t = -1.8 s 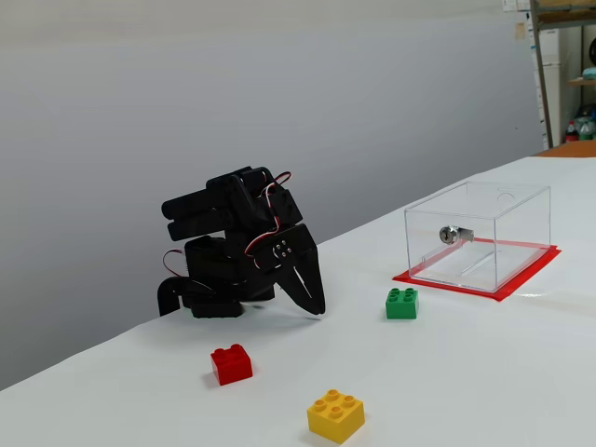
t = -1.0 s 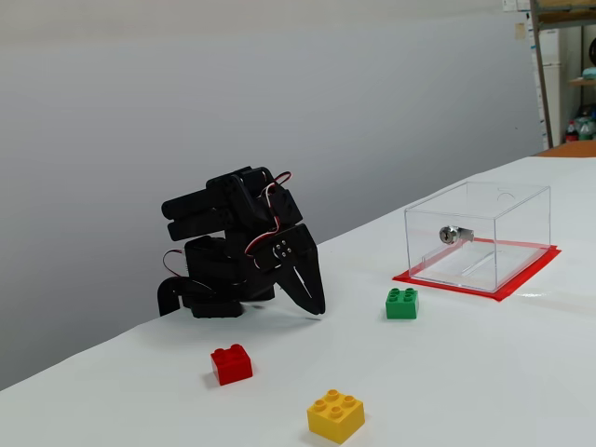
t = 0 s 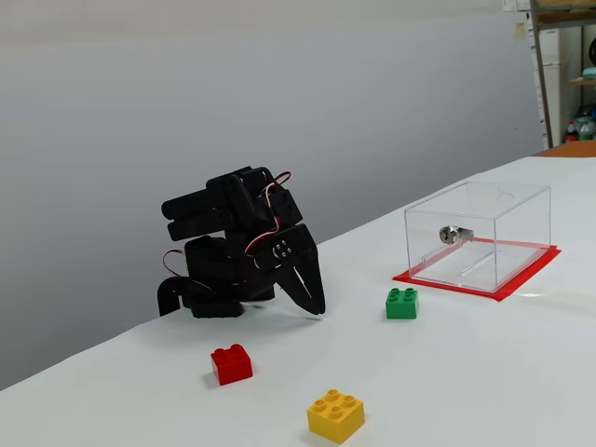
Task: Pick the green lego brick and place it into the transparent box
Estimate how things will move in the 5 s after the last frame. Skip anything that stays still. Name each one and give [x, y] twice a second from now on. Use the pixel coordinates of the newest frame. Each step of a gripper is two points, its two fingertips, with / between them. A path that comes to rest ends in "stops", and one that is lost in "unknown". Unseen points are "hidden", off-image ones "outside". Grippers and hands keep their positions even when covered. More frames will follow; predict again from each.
gripper: [319, 313]/[319, 313] [319, 313]/[319, 313] [333, 295]/[333, 295] [359, 270]/[359, 270] [384, 251]/[384, 251] [394, 270]/[394, 270] [399, 280]/[393, 293] [410, 278]/[404, 297] [403, 296]/[397, 317] [407, 301]/[402, 323] [408, 305]/[405, 314]

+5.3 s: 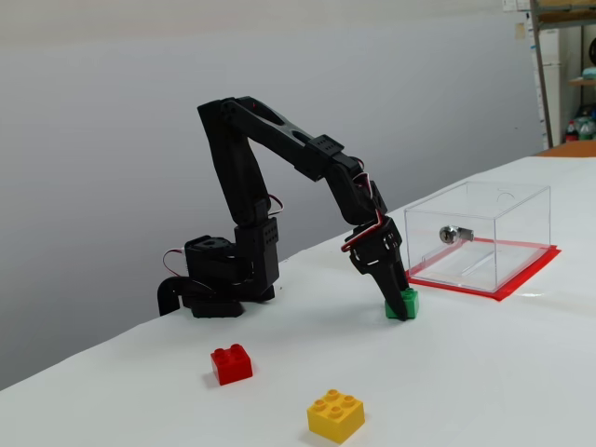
green lego brick: [402, 303] [415, 250] [427, 197] [439, 156] [453, 164] [467, 172] [471, 199] [472, 240] [465, 250] stops
gripper: [407, 305]/[405, 314] [432, 264]/[428, 272] [432, 203]/[428, 209] [438, 166]/[442, 170] [437, 171]/[445, 175] [451, 180]/[461, 184] [453, 200]/[464, 203] [453, 200]/[468, 206] [453, 195]/[470, 201] [455, 167]/[464, 169] [460, 129]/[460, 129]

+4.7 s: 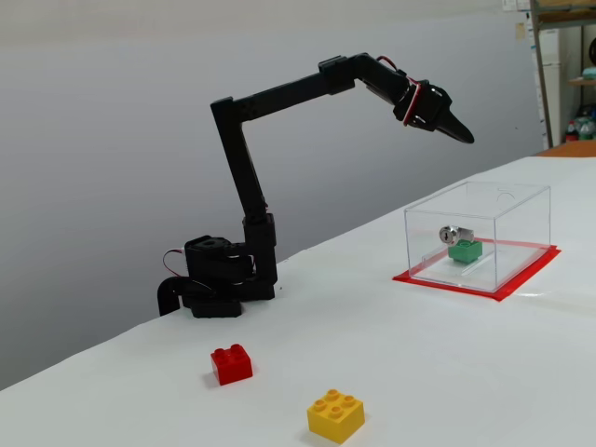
gripper: [459, 150]/[459, 150] [443, 136]/[443, 136] [384, 153]/[384, 153] [346, 210]/[346, 210] [358, 246]/[358, 246] [365, 277]/[365, 277] [353, 301]/[353, 301] [327, 311]/[327, 311] [322, 312]/[322, 312] stops

